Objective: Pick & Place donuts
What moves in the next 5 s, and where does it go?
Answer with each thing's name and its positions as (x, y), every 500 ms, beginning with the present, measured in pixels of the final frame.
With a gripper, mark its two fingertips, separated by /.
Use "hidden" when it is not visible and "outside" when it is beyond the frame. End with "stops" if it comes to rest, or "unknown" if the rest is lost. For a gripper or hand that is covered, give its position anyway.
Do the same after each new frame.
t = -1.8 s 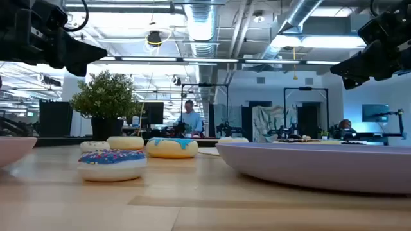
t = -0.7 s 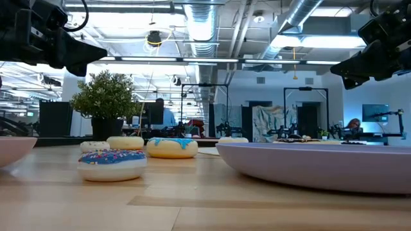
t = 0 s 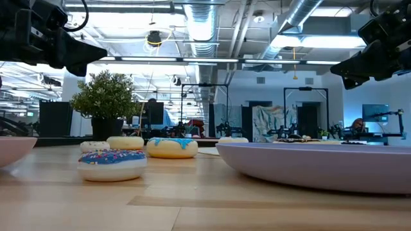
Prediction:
robot's left gripper: (105, 52)/(105, 52) (102, 50)/(102, 50) (109, 45)/(109, 45) (150, 50)/(150, 50) (166, 71)/(171, 70) (151, 113)/(164, 110) (132, 132)/(142, 135) (127, 137)/(138, 140) (129, 137)/(139, 140) (128, 140)/(139, 143) (123, 148)/(133, 151)

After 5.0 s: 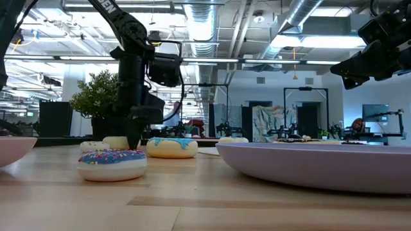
cream-frosted donut: (122, 143) (123, 143) (126, 134) (115, 105) (63, 74) hidden hidden hidden hidden hidden hidden
robot's left gripper: (123, 148)/(133, 151) (125, 149)/(132, 151) (125, 147)/(130, 149) (131, 109)/(140, 109) (78, 82)/(93, 77) outside outside outside outside outside outside

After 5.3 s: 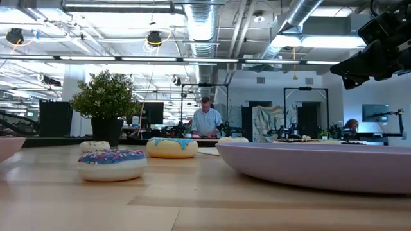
robot's left gripper: outside outside outside (52, 91)/(64, 79) (153, 90)/(171, 75) (172, 90)/(186, 79) (184, 82)/(185, 80) (167, 70)/(167, 70) (128, 49)/(128, 49) (109, 37)/(109, 37) (115, 46)/(115, 46)
robot's right gripper: (331, 73)/(331, 73) (331, 73)/(331, 73) (331, 73)/(331, 73) (331, 73)/(331, 73) (331, 73)/(331, 73) (331, 73)/(331, 73) (331, 73)/(331, 73) (320, 46)/(320, 46) (281, 35)/(281, 35) (252, 70)/(252, 70) (248, 108)/(253, 109)

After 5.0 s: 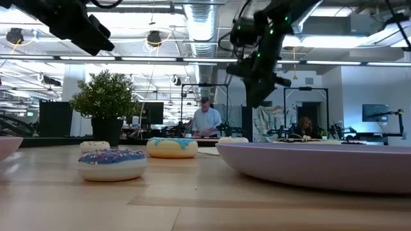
robot's right gripper: (248, 108)/(253, 109) (234, 125)/(248, 126) (244, 129)/(258, 129) (244, 128)/(258, 128) (251, 130)/(264, 127) (252, 126)/(266, 127) (251, 123)/(265, 125) (244, 135)/(259, 136) (247, 155)/(262, 154) (247, 152)/(260, 152) (252, 148)/(261, 147)

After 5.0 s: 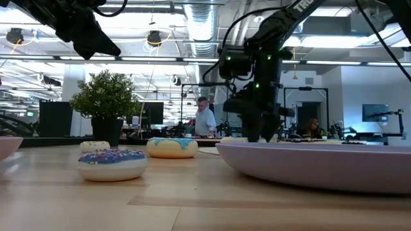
small teal sprinkled donut: (258, 142) (271, 86) (283, 99) (289, 129) (292, 141) (293, 153) stops
robot's right gripper: (252, 148)/(261, 147) (266, 90)/(277, 96) (277, 106)/(293, 114) (283, 137)/(303, 143) (280, 137)/(309, 146) (280, 127)/(308, 135) (266, 64)/(284, 81) (262, 69)/(278, 83) stops

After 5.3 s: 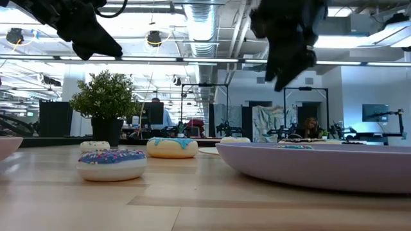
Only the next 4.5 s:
robot's left gripper: (123, 52)/(122, 48) (155, 44)/(157, 36) (195, 63)/(203, 60) (184, 112)/(192, 110) (172, 135)/(179, 136) (169, 136)/(177, 136) (169, 136)/(177, 136) (169, 136)/(177, 136) (169, 140)/(177, 140) (173, 137)/(181, 138)
robot's right gripper: (268, 84)/(276, 92) (272, 96)/(274, 104) (284, 88)/(283, 97) (287, 86)/(284, 98) stops

